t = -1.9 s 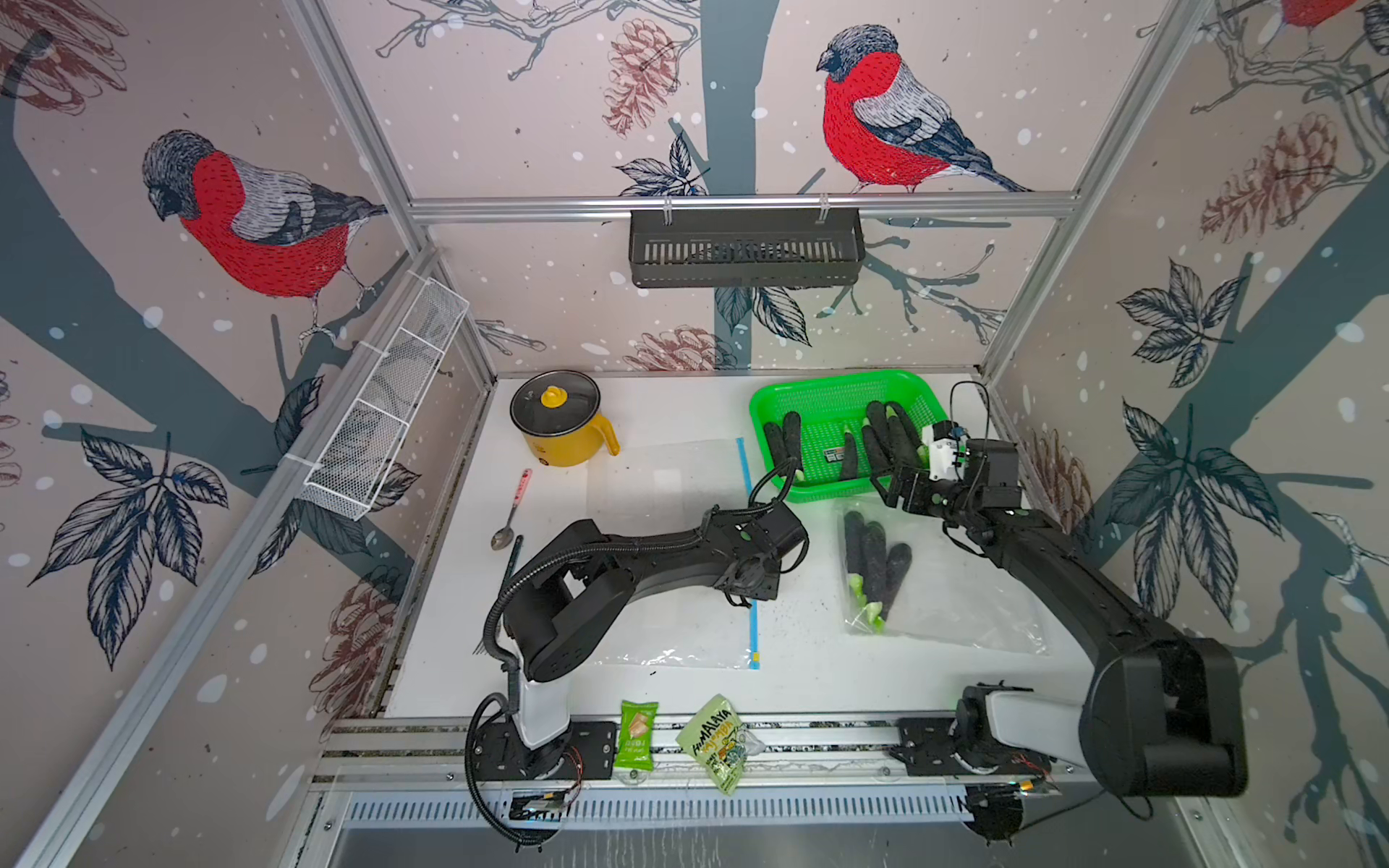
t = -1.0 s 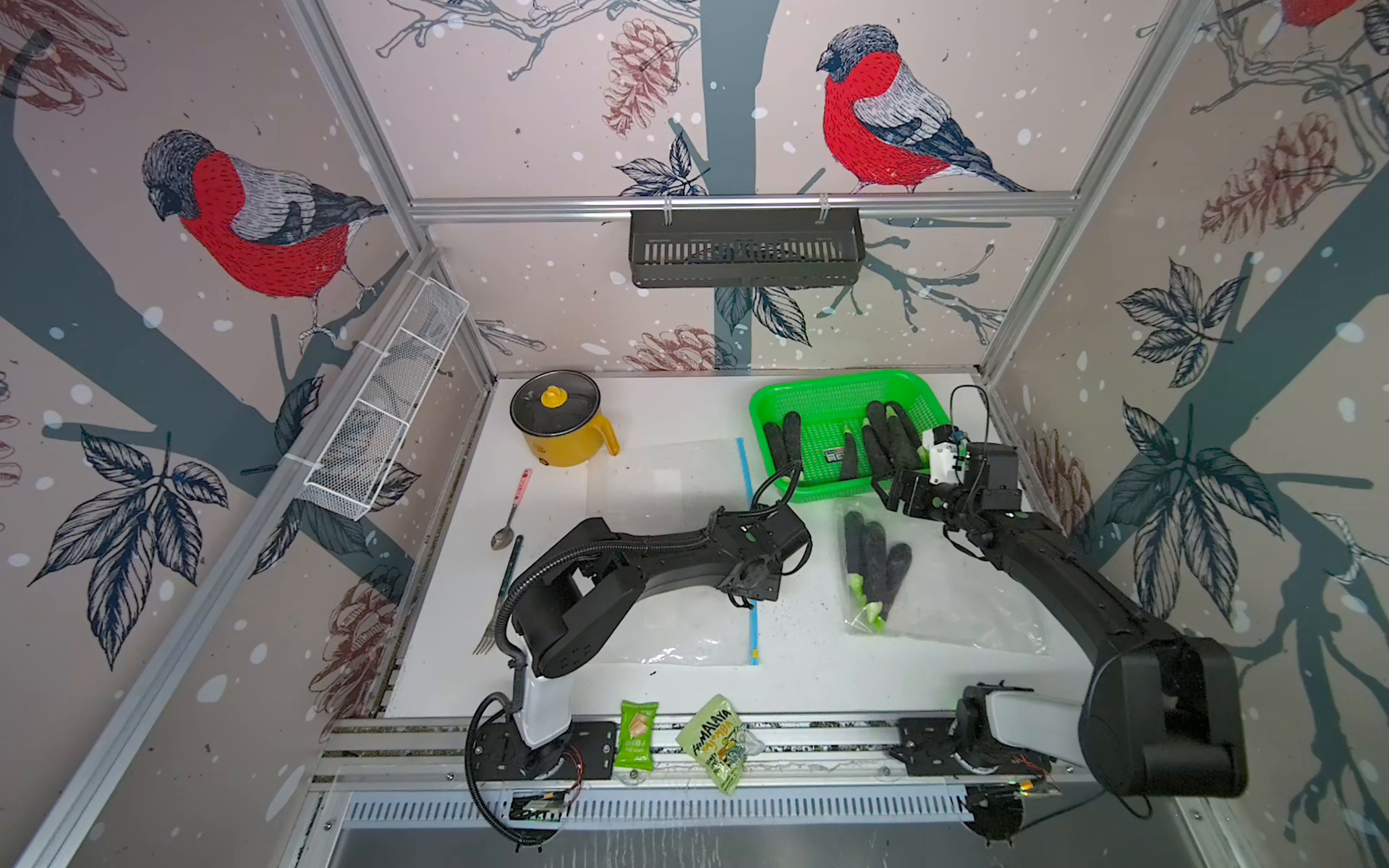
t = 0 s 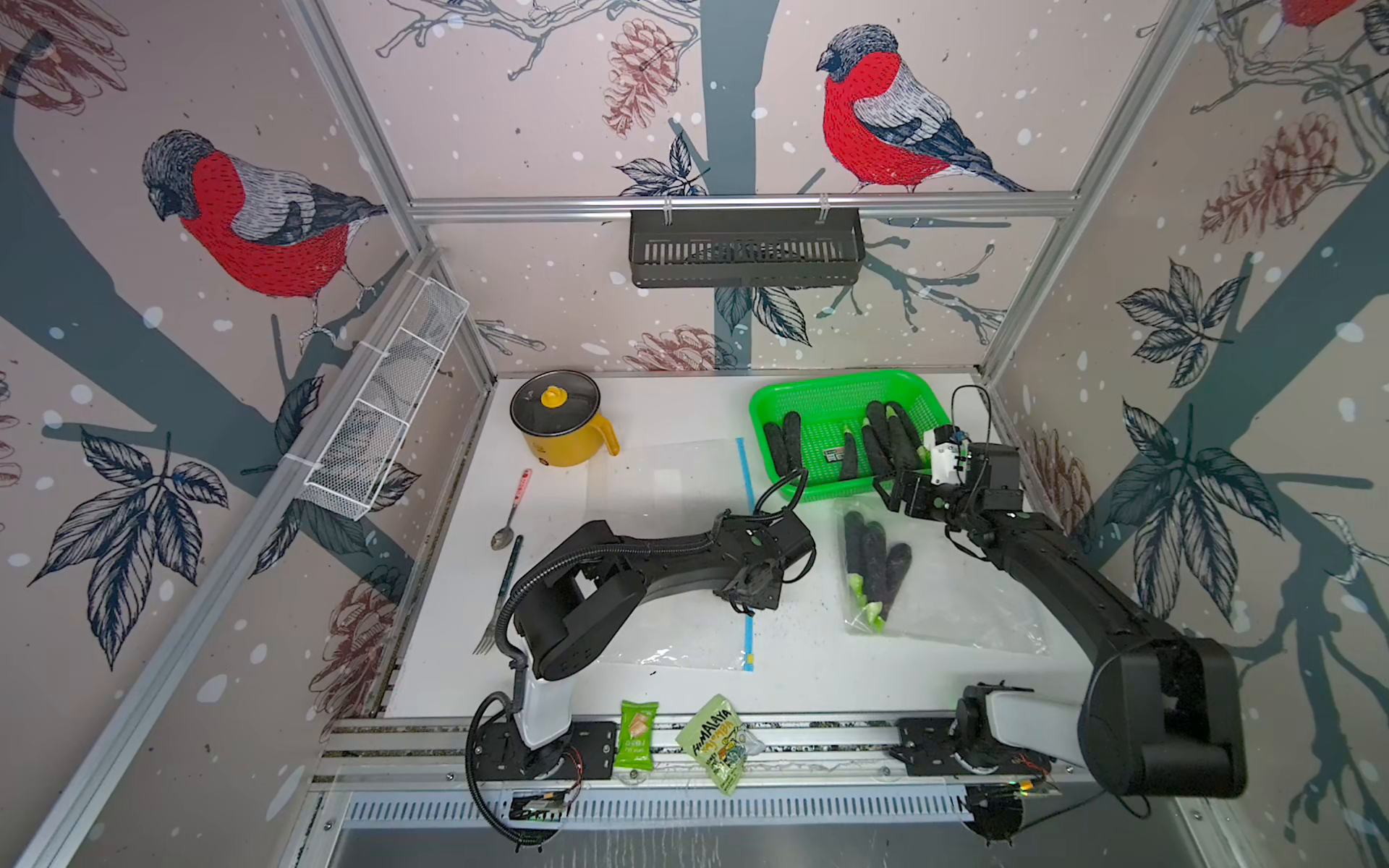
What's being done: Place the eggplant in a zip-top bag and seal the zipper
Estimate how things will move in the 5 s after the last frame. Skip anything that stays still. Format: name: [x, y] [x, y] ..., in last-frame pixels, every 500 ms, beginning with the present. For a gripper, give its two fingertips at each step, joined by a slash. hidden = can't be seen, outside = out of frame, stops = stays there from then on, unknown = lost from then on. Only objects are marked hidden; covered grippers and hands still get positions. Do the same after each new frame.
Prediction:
robot's left gripper: [744, 591]/[756, 594] [749, 588]/[751, 589] [754, 581]/[755, 581] [761, 578]/[762, 579] [763, 569]/[764, 569] stops
robot's right gripper: [876, 482]/[913, 489] [878, 483]/[915, 490] [857, 490]/[894, 493] [814, 527]/[845, 521] [787, 540]/[805, 532] [770, 539]/[787, 532] stops

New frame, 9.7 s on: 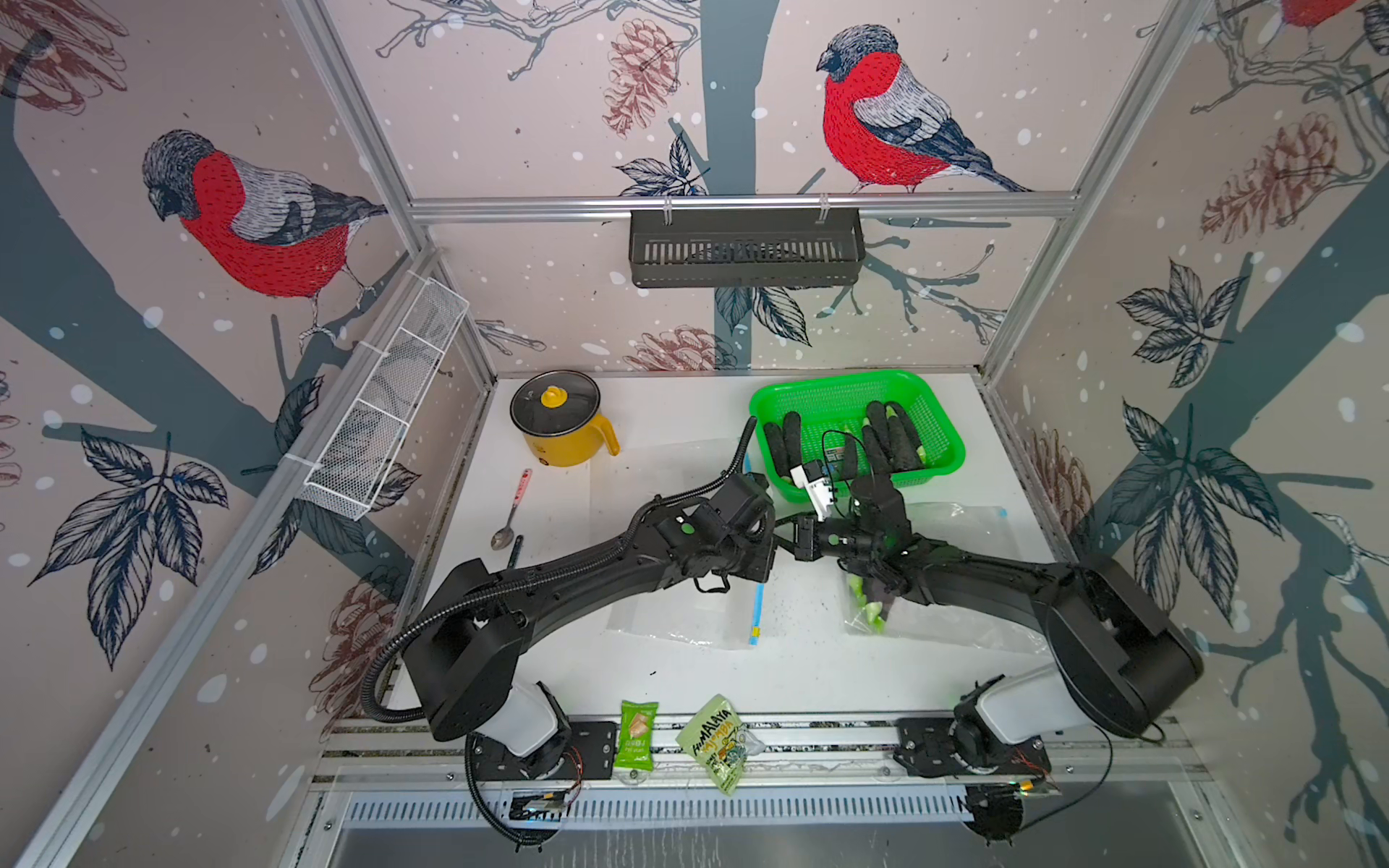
clear zip-top bag with blue zipper: [679, 542] [679, 539] [679, 536] [679, 536] [679, 534] [679, 532] [676, 526] [676, 519] [678, 510] [680, 497] [680, 490]
robot's left gripper: [766, 558]/[768, 559] [759, 550]/[763, 551] [751, 548]/[756, 549] [739, 543]/[752, 545] [738, 544]/[745, 546] [740, 546]/[742, 546] [740, 531]/[742, 531] [733, 526]/[735, 526] [706, 498]/[708, 498] [701, 456]/[703, 456] [699, 452]/[701, 452]
robot's right gripper: [761, 530]/[762, 530] [772, 528]/[773, 527] [773, 529]/[774, 529] [766, 532]/[767, 532] [775, 525]/[776, 525] [776, 522]/[777, 522] [754, 538]/[765, 535] [754, 526]/[755, 526] [768, 512]/[769, 512] [759, 484]/[760, 484] [771, 468]/[782, 465]

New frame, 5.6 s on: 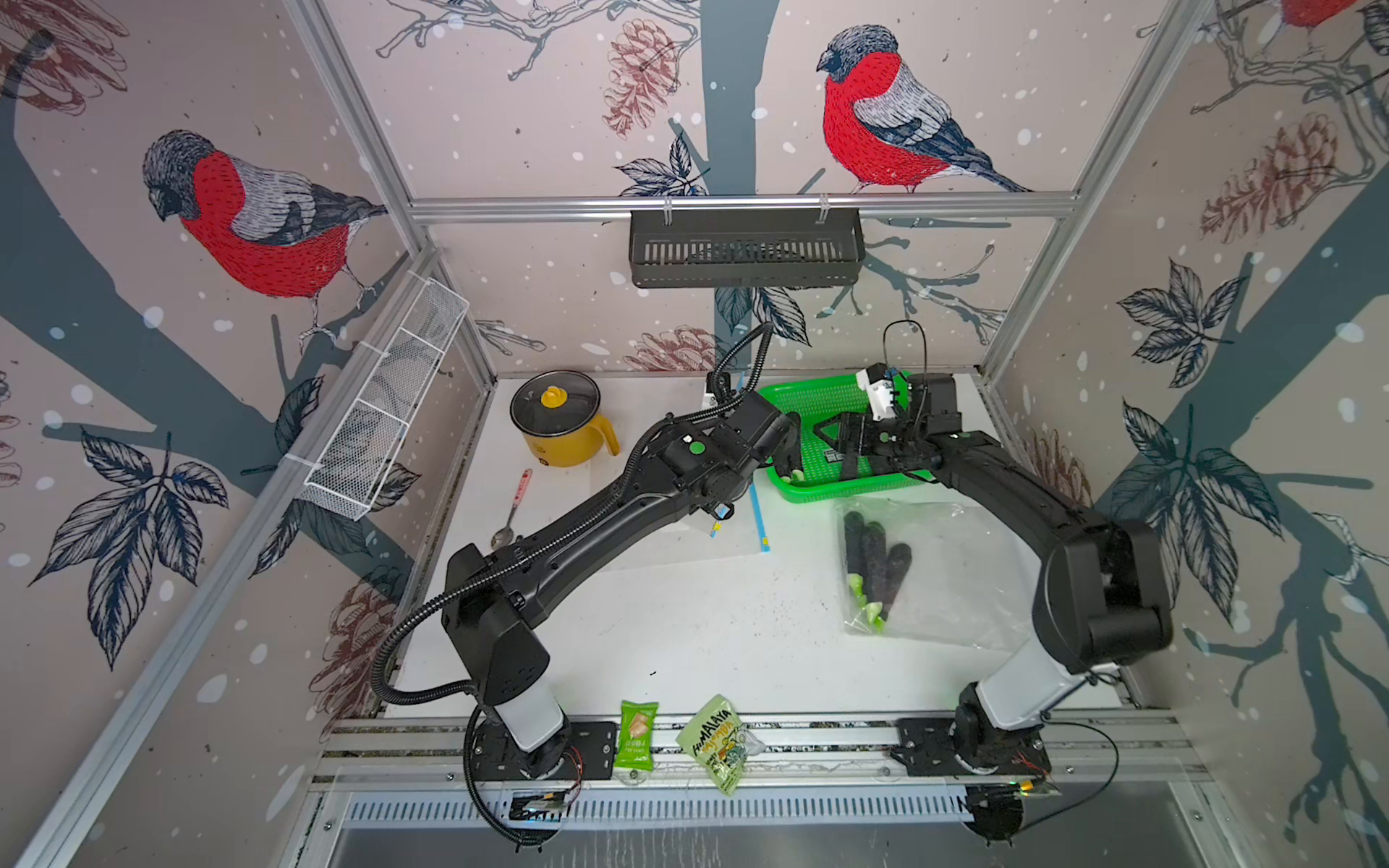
dark purple eggplant: [792, 445] [792, 445] [795, 442] [806, 429] [820, 413] [799, 408] [768, 407] [755, 404] [757, 395] [756, 401] [751, 423]
robot's left gripper: [709, 446]/[711, 446] [712, 447]/[714, 447] [711, 448]/[713, 448] [715, 449]/[716, 449] [714, 450]/[716, 450] [728, 450]/[730, 450] [737, 448]/[739, 448] stops
robot's right gripper: [814, 429]/[842, 432] [795, 429]/[822, 432] [785, 424]/[808, 427] [787, 426]/[799, 428] [809, 387]/[822, 388] [807, 371]/[817, 367] [758, 370]/[767, 364] [746, 370]/[755, 364] [762, 355]/[771, 350] [744, 359]/[752, 354] [743, 388]/[752, 383]

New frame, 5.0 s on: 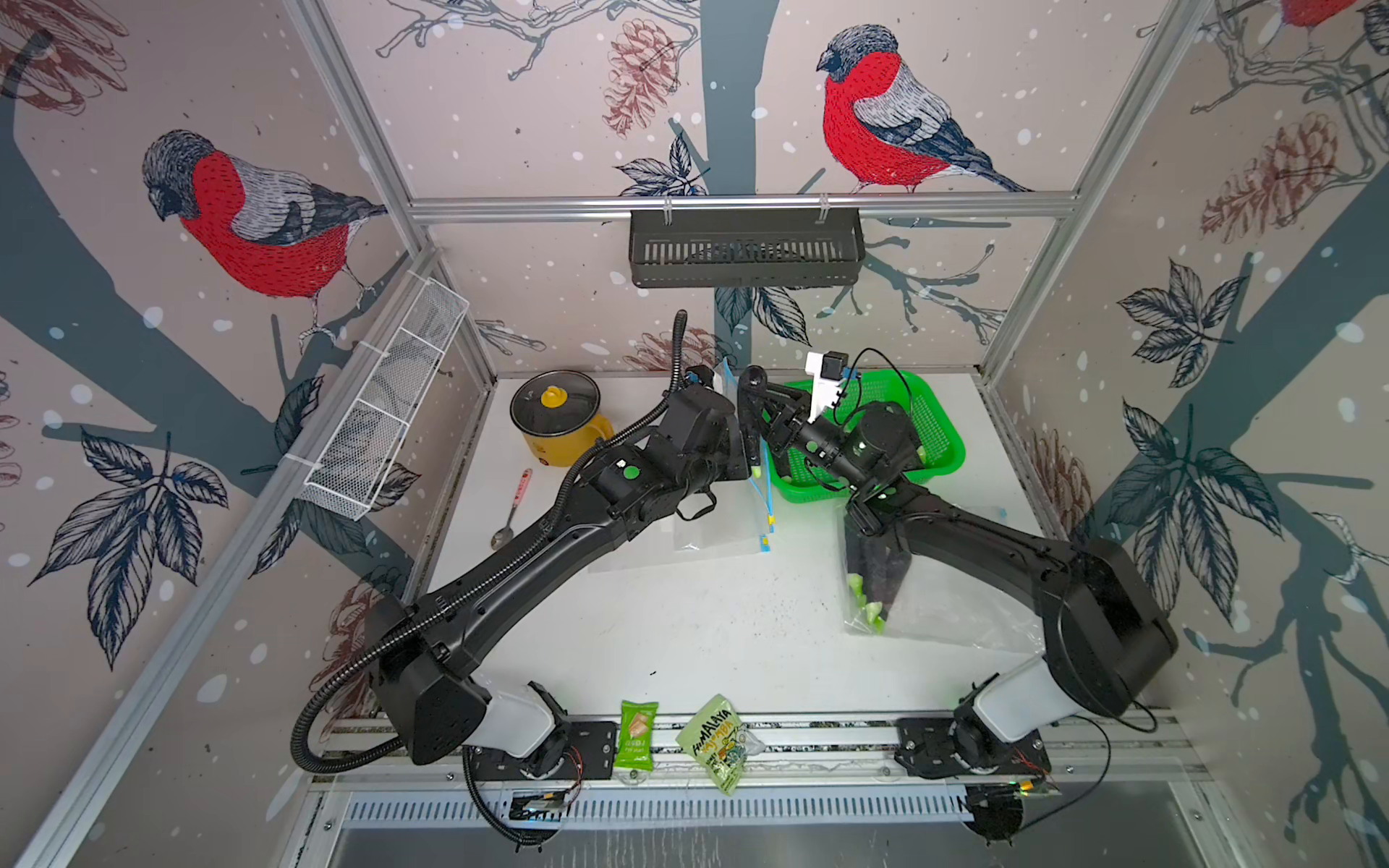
dark purple eggplant: [751, 423] [729, 476] [705, 519] [701, 521] stops
dark purple eggplant: [777, 451] [777, 451] [778, 451] [782, 450] [786, 450] [797, 427] [775, 393] [742, 398] [727, 431] [717, 469] [707, 507]
robot's left gripper: [738, 441]/[740, 441] [735, 438]/[737, 438] [726, 440]/[728, 440] stops
robot's right gripper: [743, 388]/[752, 383] [735, 403]/[751, 395] [790, 375]/[817, 369] [787, 416]/[814, 417] [771, 440]/[795, 440] [780, 432]/[794, 431] [763, 375]/[775, 371] [719, 386]/[730, 379] [719, 405]/[731, 399] [737, 395]/[761, 387] [838, 404]/[870, 411]

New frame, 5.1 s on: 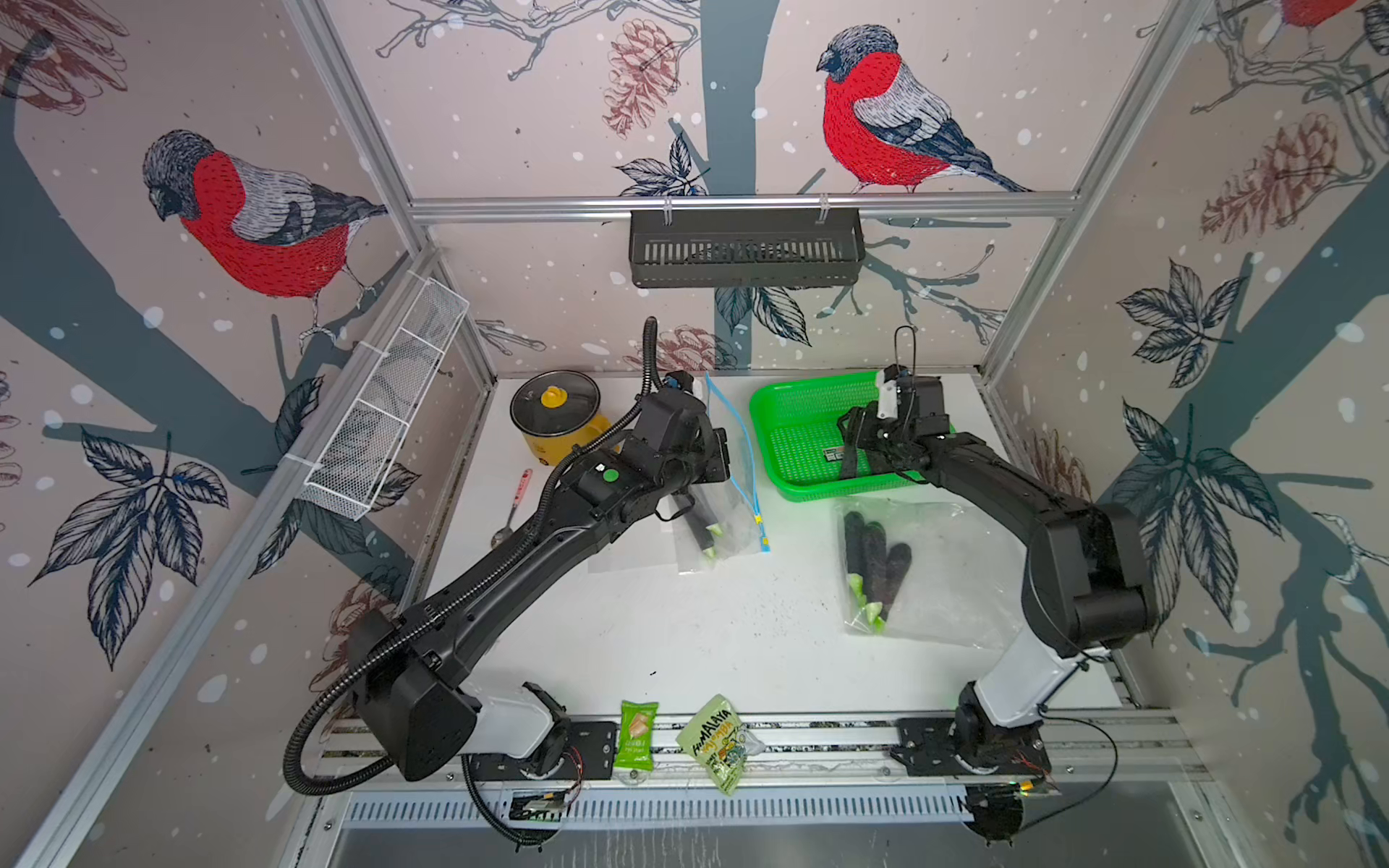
dark purple eggplant: [849, 451] [849, 451] [849, 431] [800, 403] [745, 406] [724, 463] [718, 510] stops
dark purple eggplant: hidden hidden hidden hidden [903, 425] hidden hidden [903, 425] [901, 425] [890, 414] [877, 395]
robot's right gripper: [839, 421]/[867, 428] [839, 446]/[862, 450] [843, 444]/[855, 445] [799, 386]/[811, 384] [733, 395]/[744, 390] [728, 407]/[749, 399] [829, 370]/[857, 370] [887, 402]/[916, 409] [887, 429]/[910, 434] [893, 415]/[907, 418] [847, 387]/[861, 386]

